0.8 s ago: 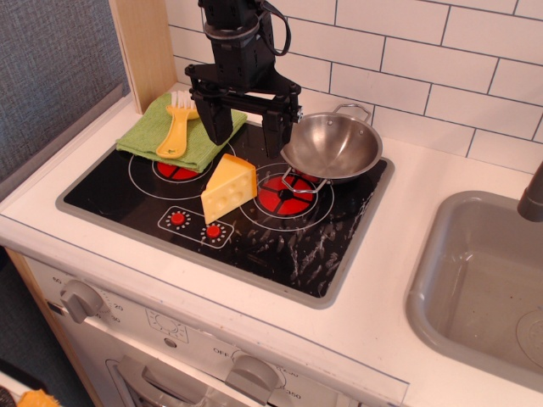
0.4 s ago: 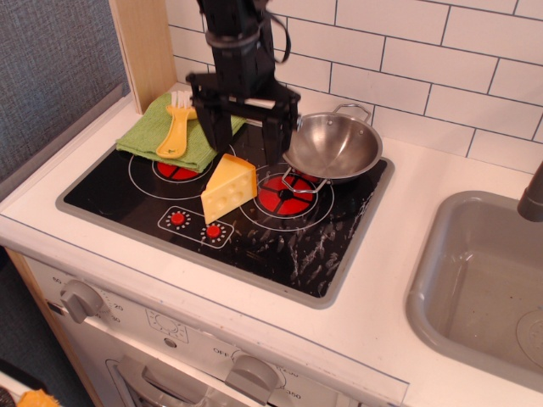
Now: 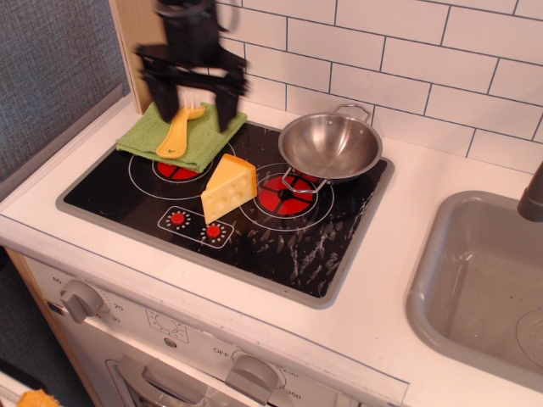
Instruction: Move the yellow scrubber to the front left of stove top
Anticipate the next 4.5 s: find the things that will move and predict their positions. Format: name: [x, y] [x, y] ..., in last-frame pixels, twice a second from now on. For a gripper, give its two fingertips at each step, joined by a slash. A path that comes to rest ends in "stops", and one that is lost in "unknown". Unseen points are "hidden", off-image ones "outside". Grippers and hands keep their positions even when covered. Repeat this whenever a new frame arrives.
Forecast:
yellow scrub brush: [177, 125] [177, 125] [177, 125] [179, 125] [179, 121] [163, 121] [140, 150] [128, 187] stops
black robot gripper: [169, 121]/[224, 131] [160, 119]/[214, 125] [152, 118]/[204, 119] [154, 121]/[203, 121] [167, 116]/[205, 119] [156, 116]/[191, 119] [131, 146]/[168, 148] [118, 185]/[155, 187] [114, 190]/[163, 192] [111, 144]/[170, 152]

